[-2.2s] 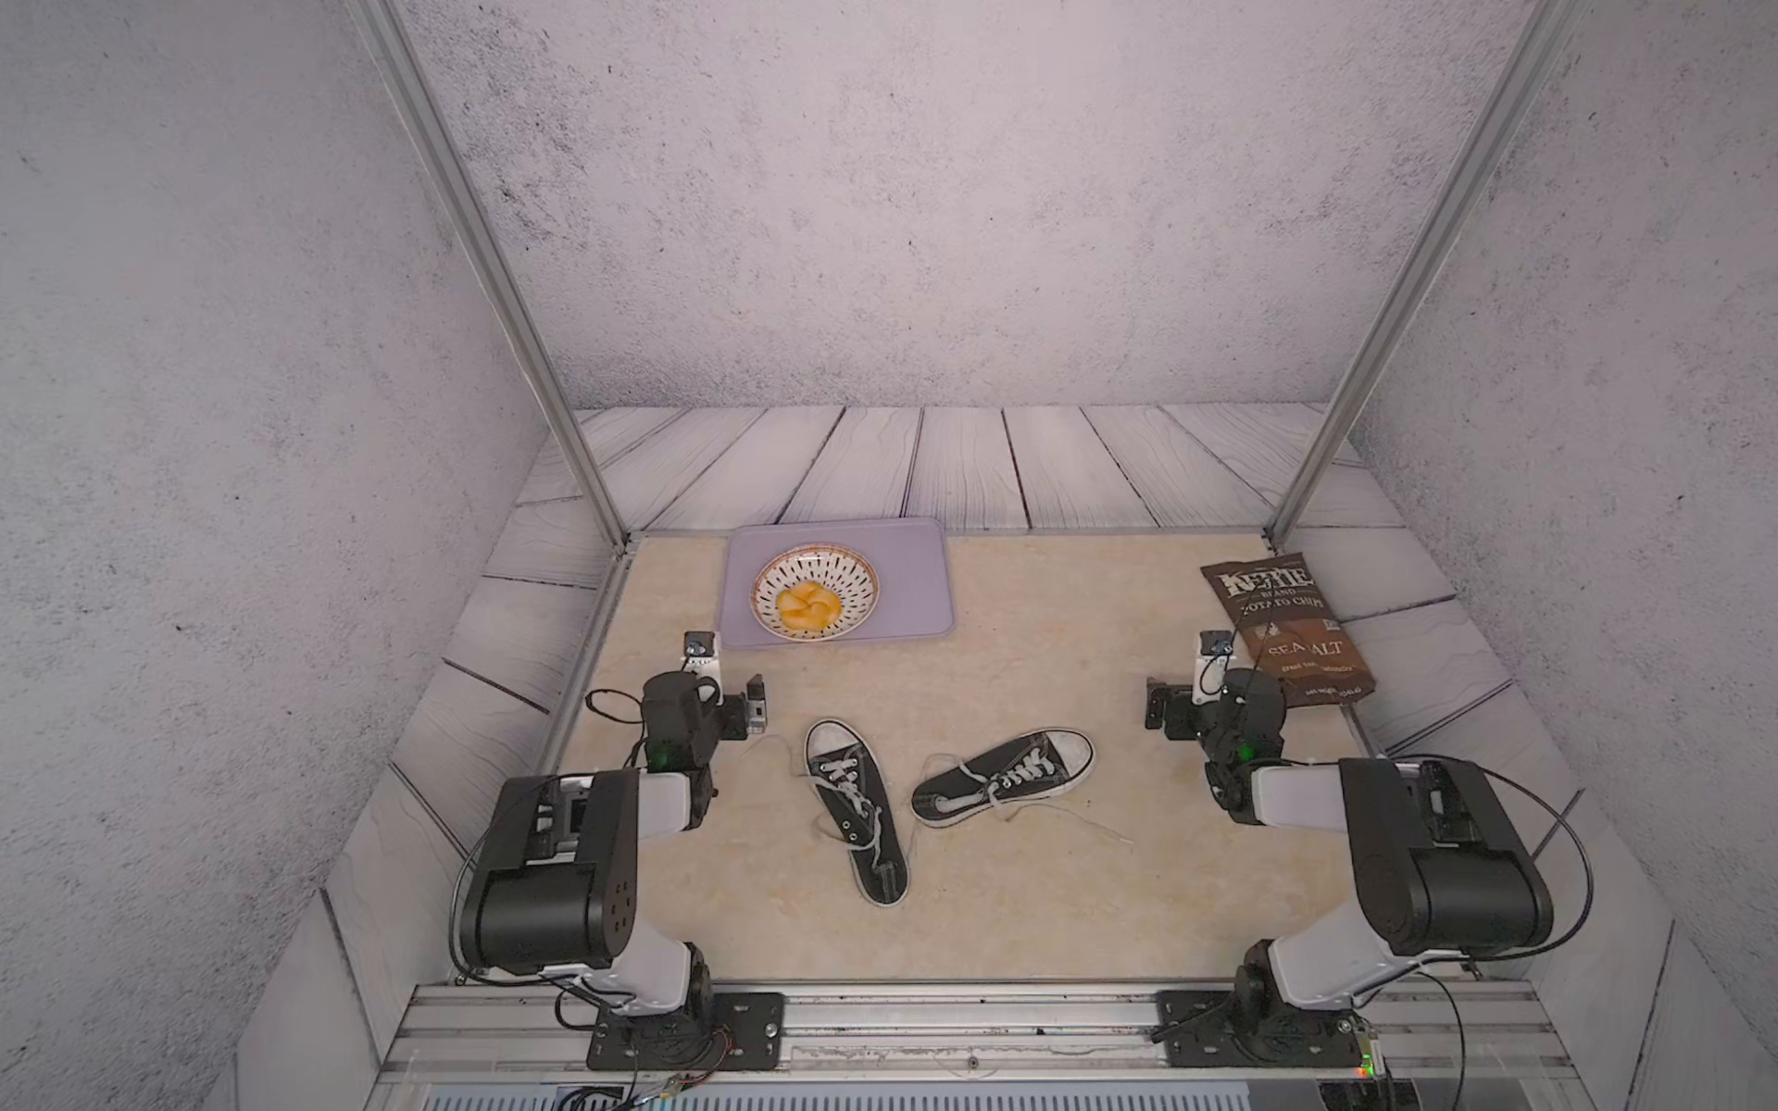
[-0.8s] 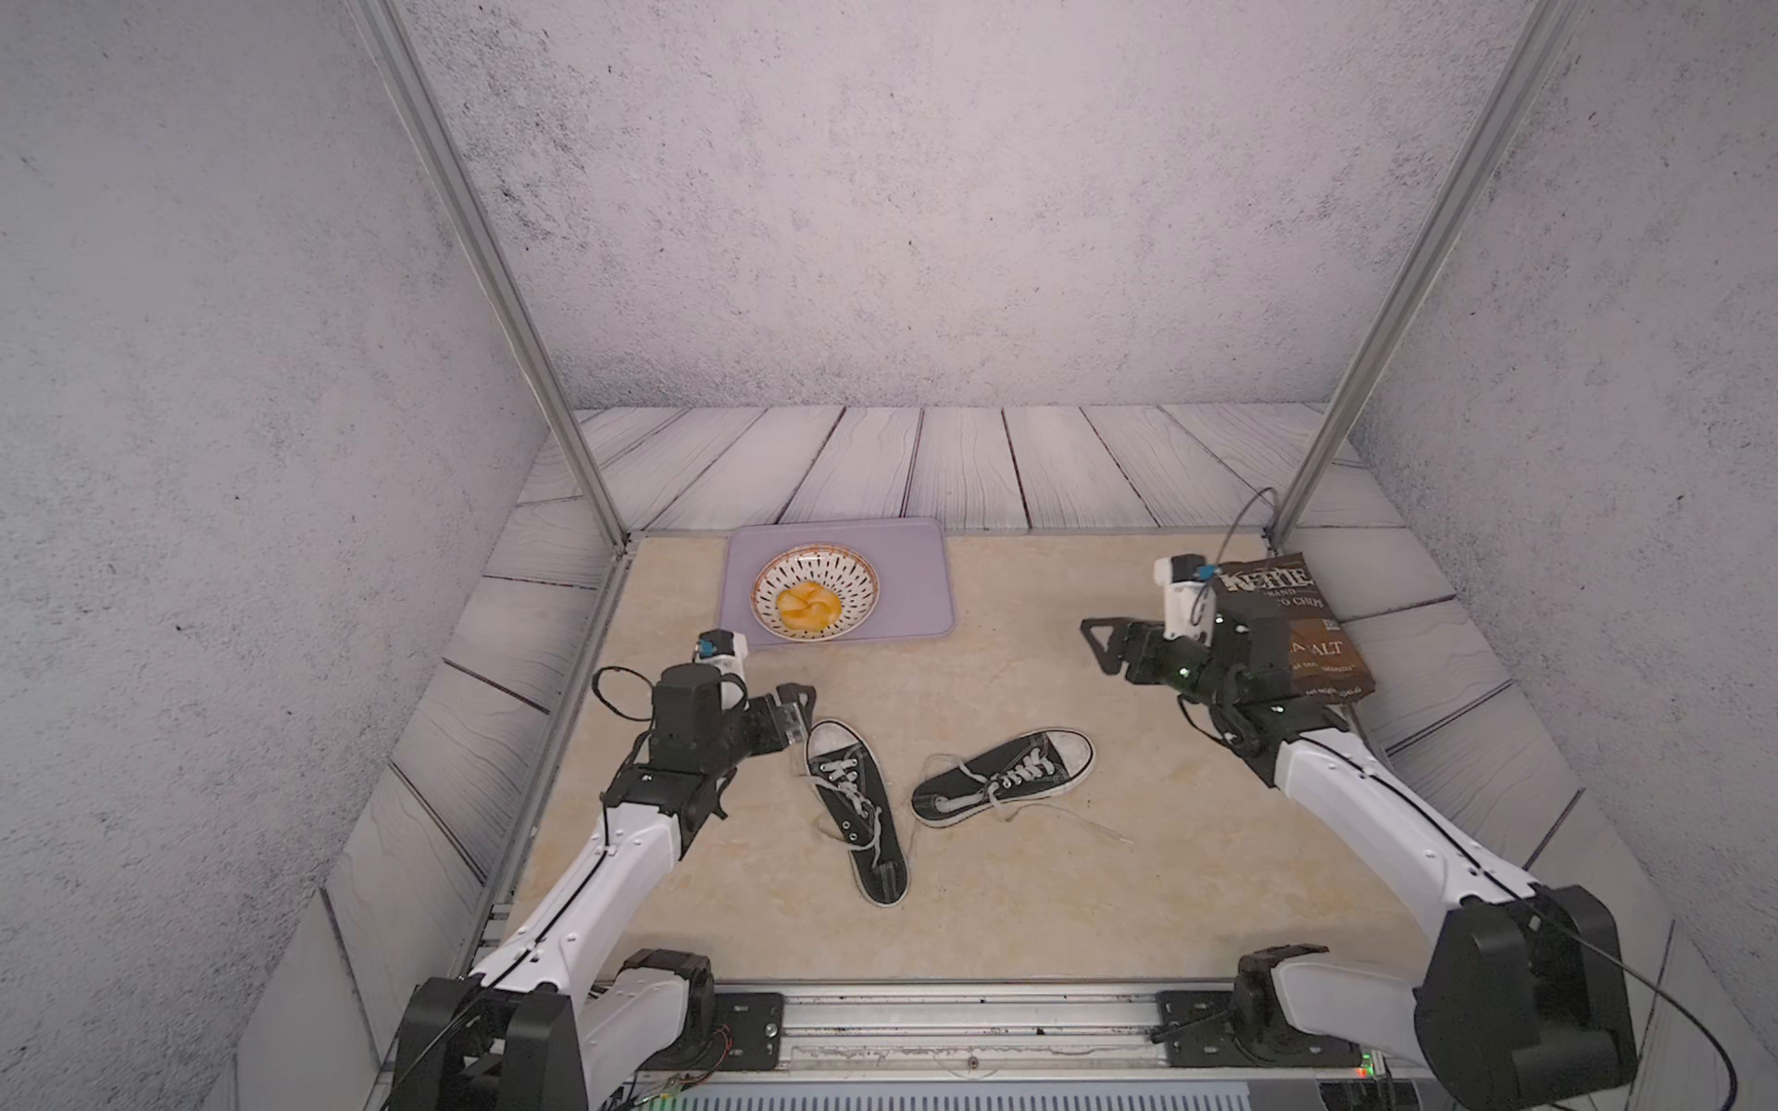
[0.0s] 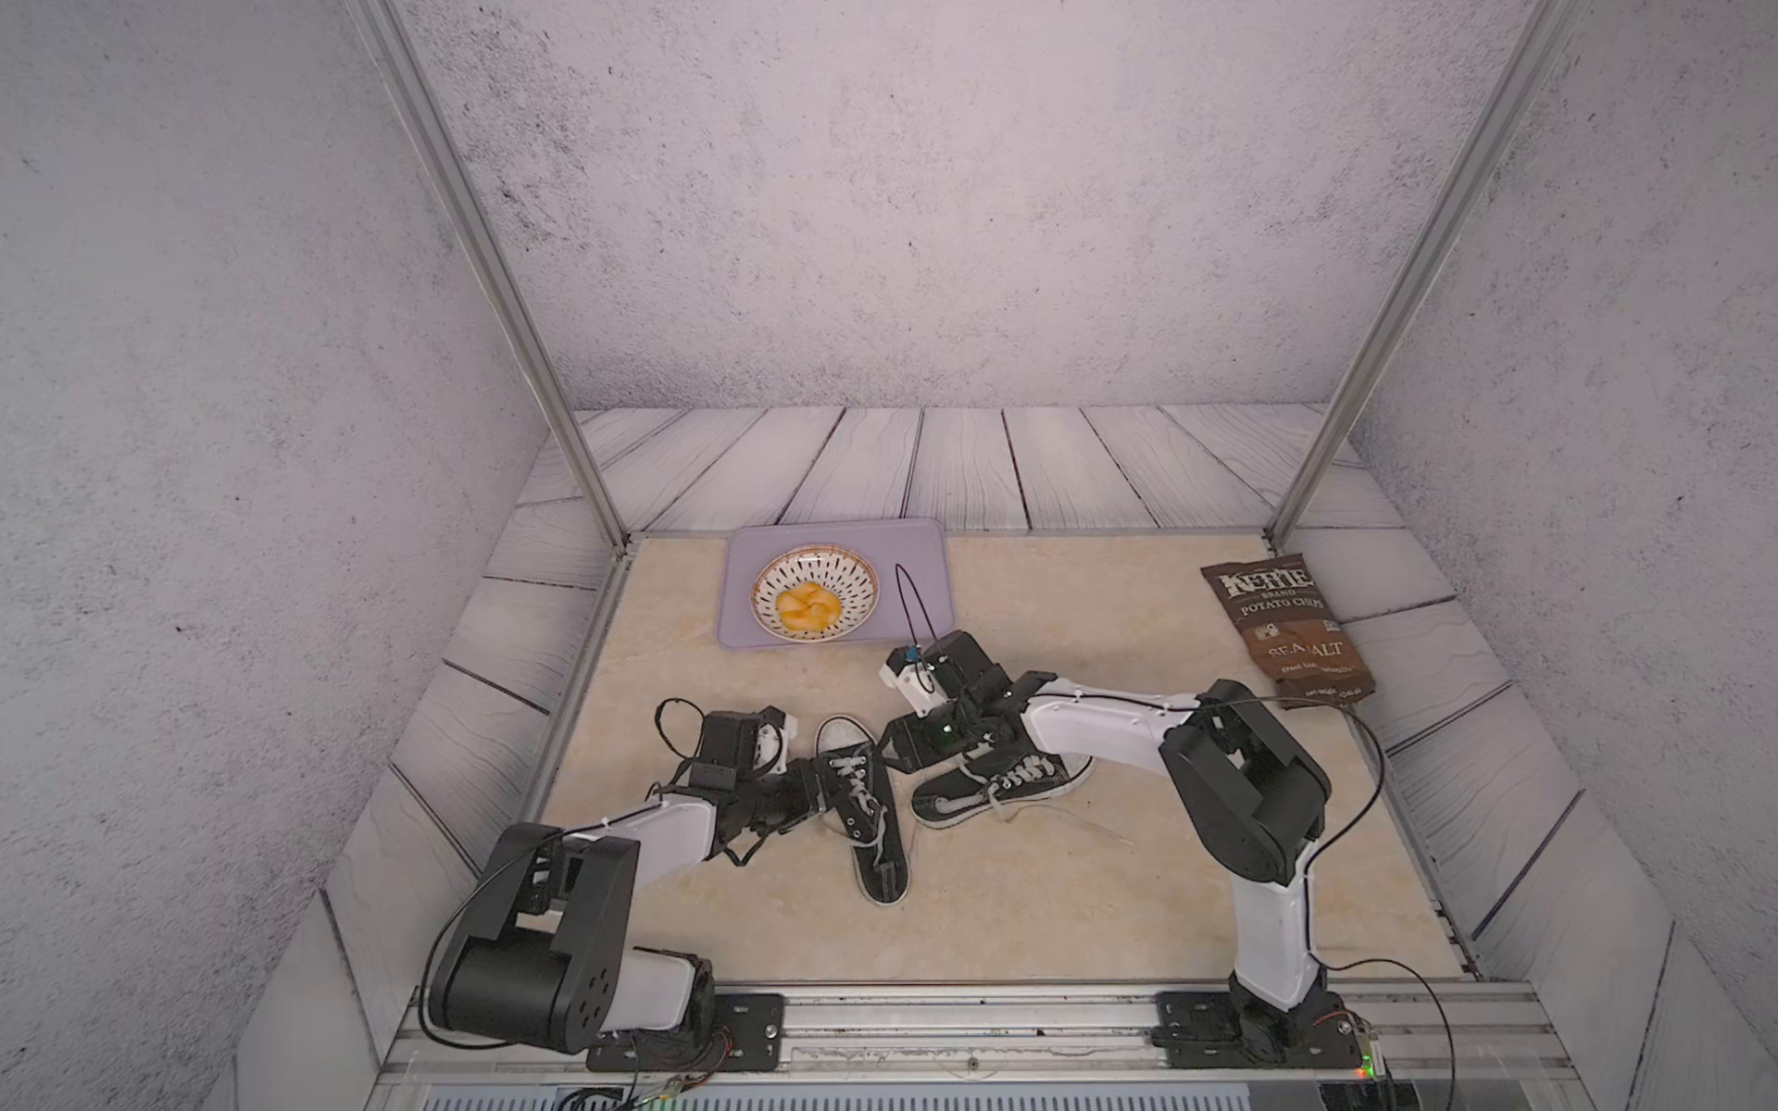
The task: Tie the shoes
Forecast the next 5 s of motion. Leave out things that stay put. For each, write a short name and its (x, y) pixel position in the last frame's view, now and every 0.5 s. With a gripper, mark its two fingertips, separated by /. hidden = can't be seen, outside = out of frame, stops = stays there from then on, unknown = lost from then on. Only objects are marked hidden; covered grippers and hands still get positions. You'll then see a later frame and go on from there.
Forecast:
black sneaker with white laces: (864, 808) (893, 798) (925, 789) stops
black sneaker with white laces: (1003, 778) (1020, 774) (1042, 769) stops
robot's left gripper: (828, 800)/(850, 788) (870, 774)/(887, 766) (865, 754)/(894, 743) (853, 761)/(876, 741) (885, 739)/(895, 720) (881, 720)/(881, 720) (908, 679)/(908, 679) (927, 703)/(928, 703) (938, 701)/(939, 702) (928, 711)/(946, 731) (962, 748)/(972, 767)
robot's right gripper: (875, 755)/(897, 746) (908, 744)/(924, 739) (949, 759)/(977, 748) (935, 767)/(967, 750) (935, 769)/(967, 751) (957, 762)/(991, 742) (961, 762)/(997, 741) (942, 703)/(970, 706) (917, 686)/(932, 713) (915, 685)/(915, 686) (924, 688)/(925, 688)

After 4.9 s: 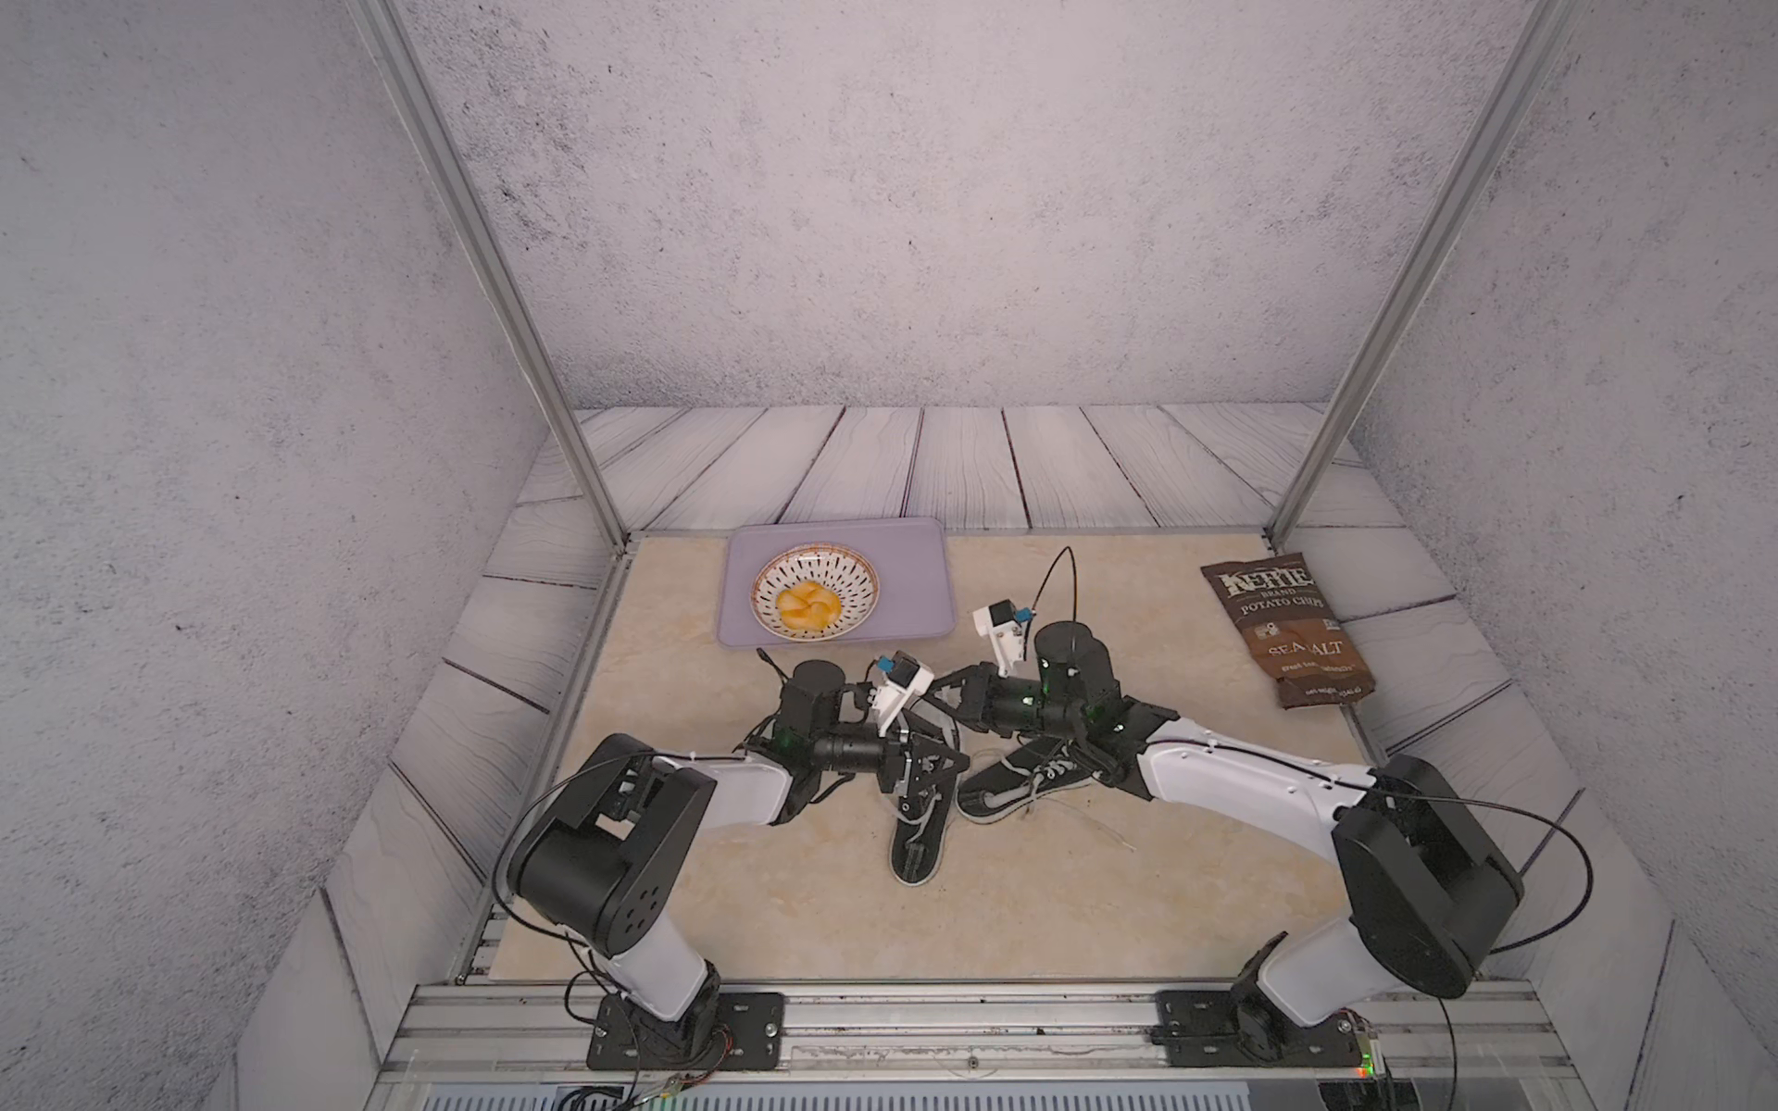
robot's left gripper: (958, 744)/(969, 763) (966, 759)/(971, 770) (965, 763)/(973, 778) (976, 765)/(980, 774) (951, 758)/(951, 759) (937, 749)/(938, 749) stops
robot's right gripper: (920, 692)/(920, 692) (939, 683)/(940, 683) (957, 652)/(958, 653) (958, 651)/(958, 652) (959, 680)/(977, 684) (952, 761)/(984, 736) (888, 818)/(901, 789) (884, 810)/(893, 780) (902, 809)/(903, 807) (966, 819)/(967, 817) (997, 867)/(1027, 831)

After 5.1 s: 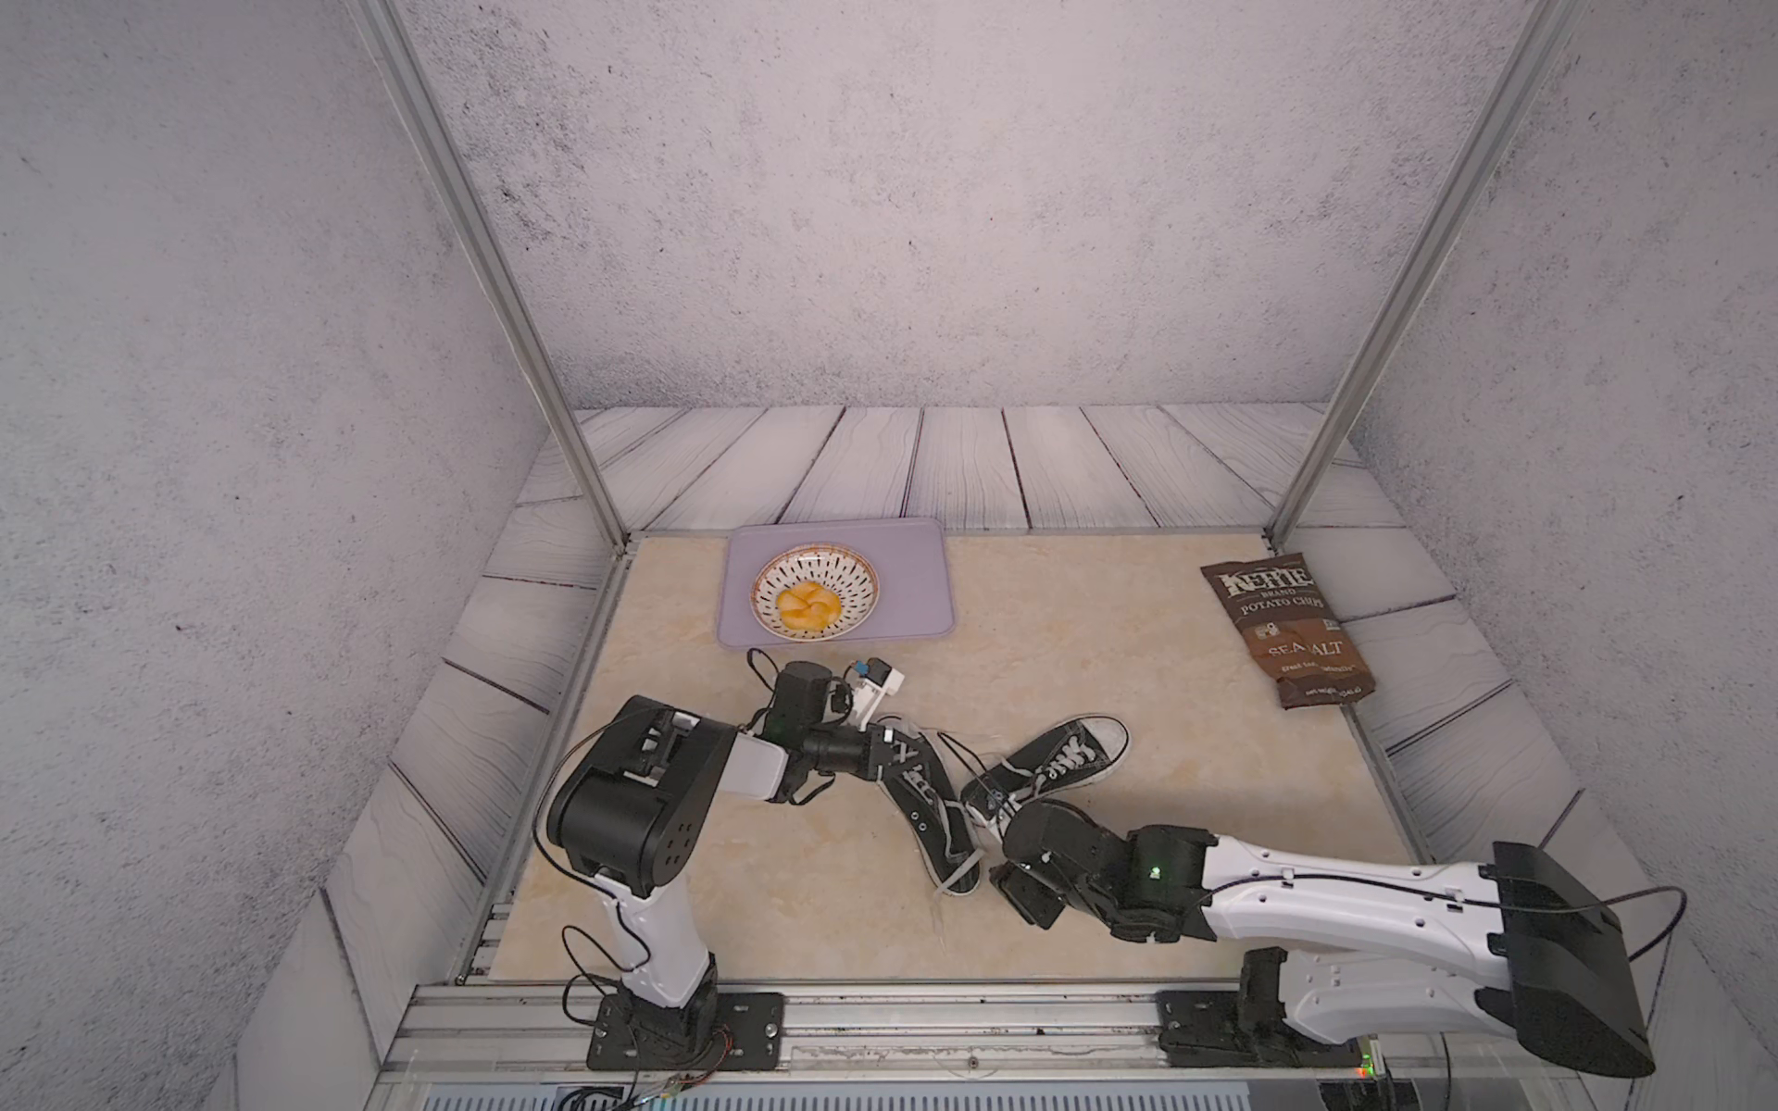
robot's left gripper: (929, 753)/(930, 753) (929, 751)/(930, 751) (928, 746)/(929, 746) (927, 747)/(928, 747) (924, 747)/(925, 747) (926, 752)/(929, 754) (946, 756)/(957, 769) (932, 745)/(945, 759) (942, 752)/(955, 768) (921, 767)/(942, 789) (913, 781)/(918, 786)
robot's right gripper: (993, 873)/(1025, 833) (928, 925)/(941, 892) (930, 939)/(950, 902) (912, 925)/(927, 897) (956, 880)/(957, 878) (971, 725)/(972, 724) (944, 668)/(946, 667) (975, 673)/(976, 673) (972, 665)/(974, 664) stops

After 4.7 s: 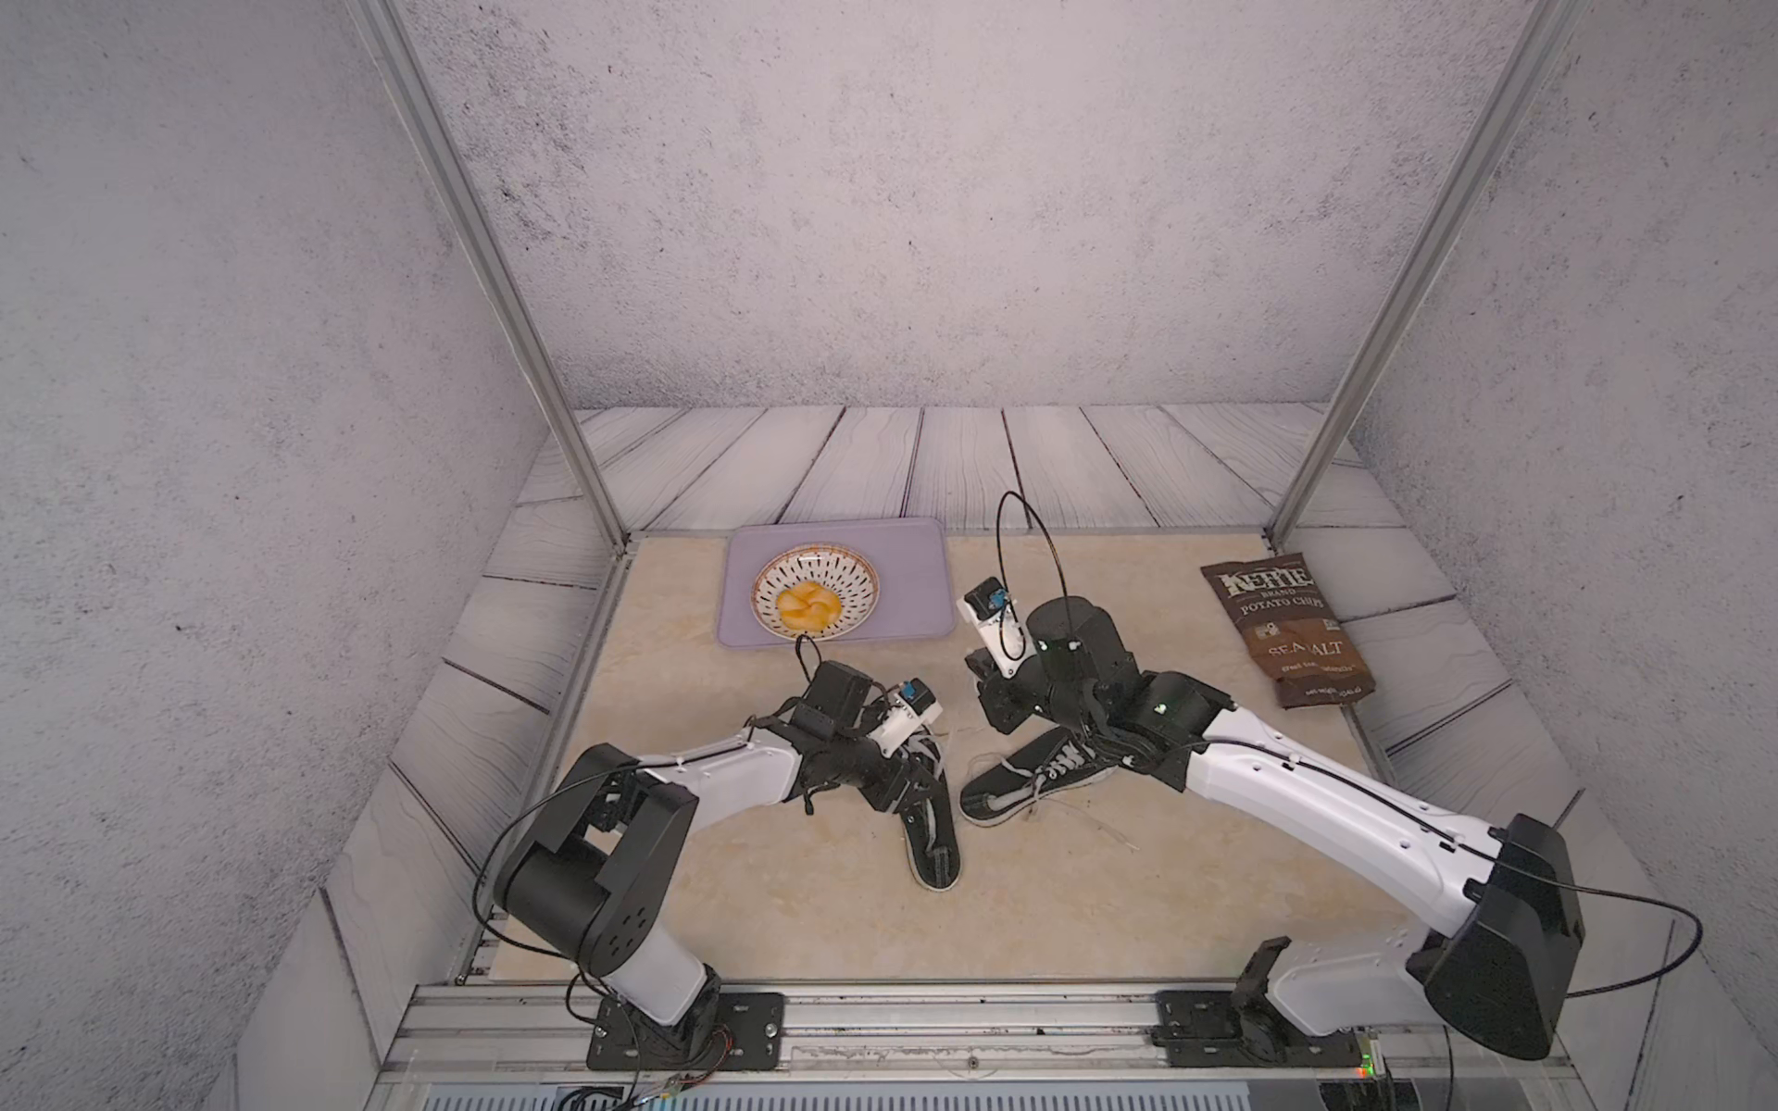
robot's left gripper: (919, 771)/(938, 791) (894, 782)/(912, 796) (881, 748)/(909, 749) (881, 764)/(903, 758) (890, 744)/(895, 742) (945, 735)/(946, 736) (966, 747)/(972, 752) stops
robot's right gripper: (970, 658)/(972, 658) (982, 682)/(983, 681) (992, 764)/(993, 763) (988, 760)/(989, 759) (993, 769)/(994, 768) (998, 737)/(999, 736) (994, 689)/(995, 688) (1008, 687)/(1010, 686) (1013, 686)/(1014, 685) (1006, 686)/(1007, 685) (994, 688)/(996, 687)

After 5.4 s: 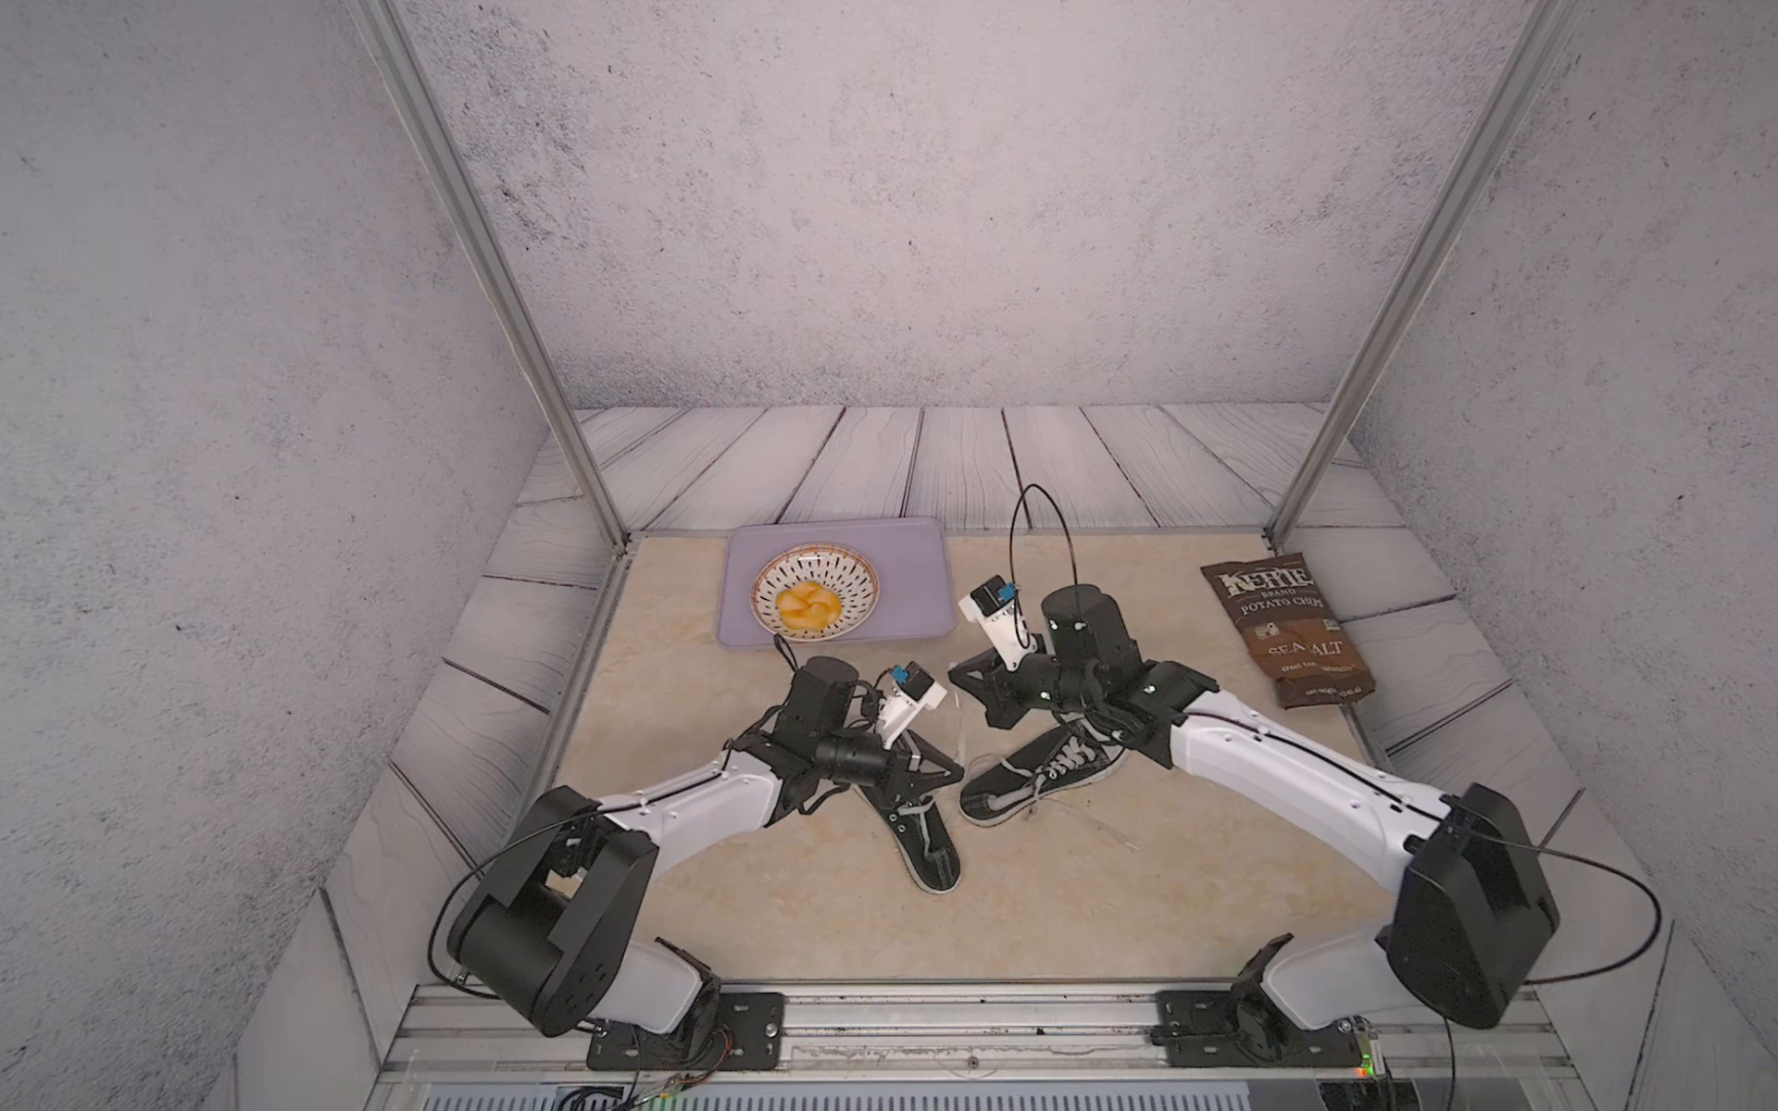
robot's left gripper: (961, 773)/(962, 774) (943, 781)/(944, 782) (925, 776)/(926, 777) (923, 768)/(924, 768) (914, 766)/(915, 766) (913, 762)/(913, 762) (913, 760)/(914, 760) (914, 760)/(915, 760) (914, 759)/(915, 759) (913, 755)/(914, 754) (888, 750)/(899, 748)
robot's right gripper: (950, 676)/(951, 675) (893, 732)/(894, 732) (899, 750)/(928, 739) (922, 738)/(949, 719) (948, 699)/(988, 693) (957, 734)/(984, 731) (948, 787)/(979, 753) (921, 814)/(950, 764) (897, 787)/(929, 742) (903, 756)/(907, 750) (899, 784)/(900, 782)

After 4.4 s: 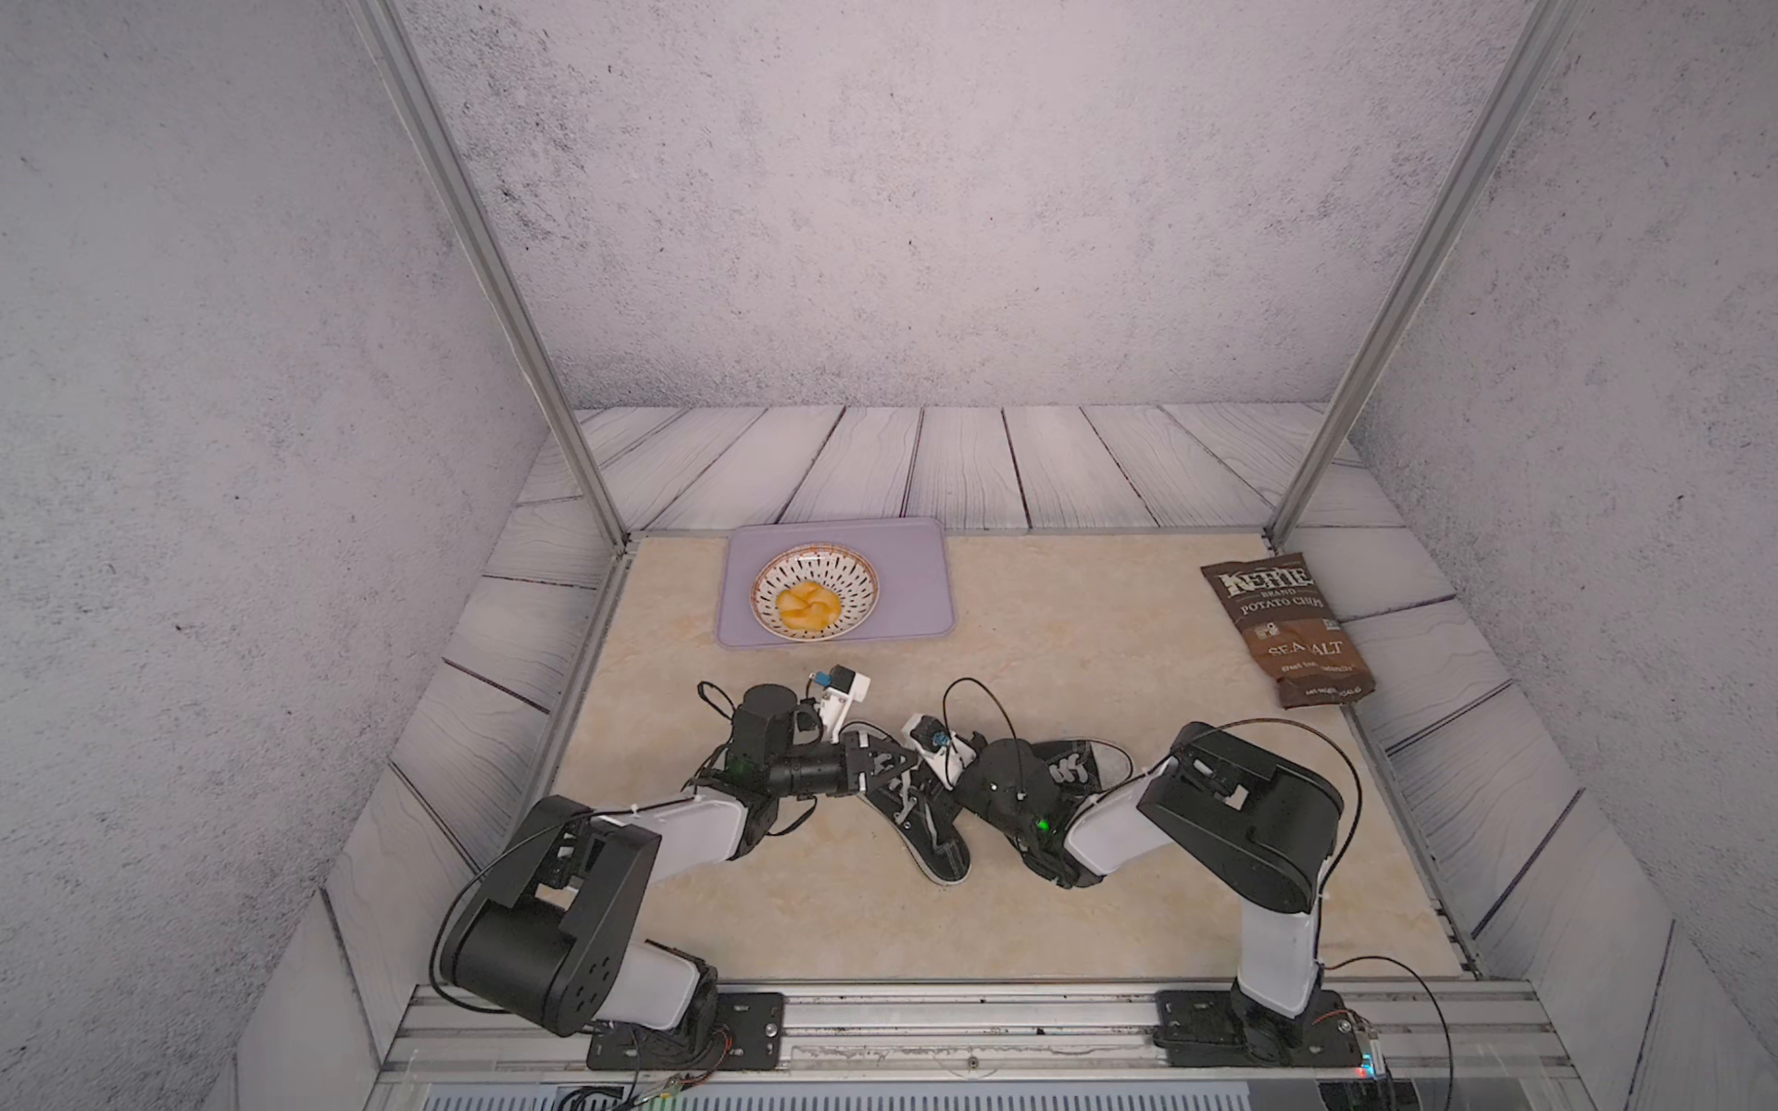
robot's left gripper: (914, 758)/(915, 757) (897, 743)/(906, 741) (850, 749)/(874, 753) (889, 778)/(904, 788) (910, 787)/(917, 792) (908, 772)/(913, 776) (913, 779)/(919, 785) (919, 775)/(930, 785) (932, 773)/(933, 774) (916, 777)/(917, 777) (921, 799)/(922, 799)
robot's right gripper: (900, 755)/(912, 740) (901, 779)/(902, 777) (902, 796)/(904, 794) (899, 787)/(902, 785) (900, 777)/(903, 775) (906, 763)/(909, 761) (909, 753)/(912, 752) (909, 749)/(912, 748) (912, 750)/(915, 750) (921, 761)/(925, 758) (943, 766)/(947, 762)

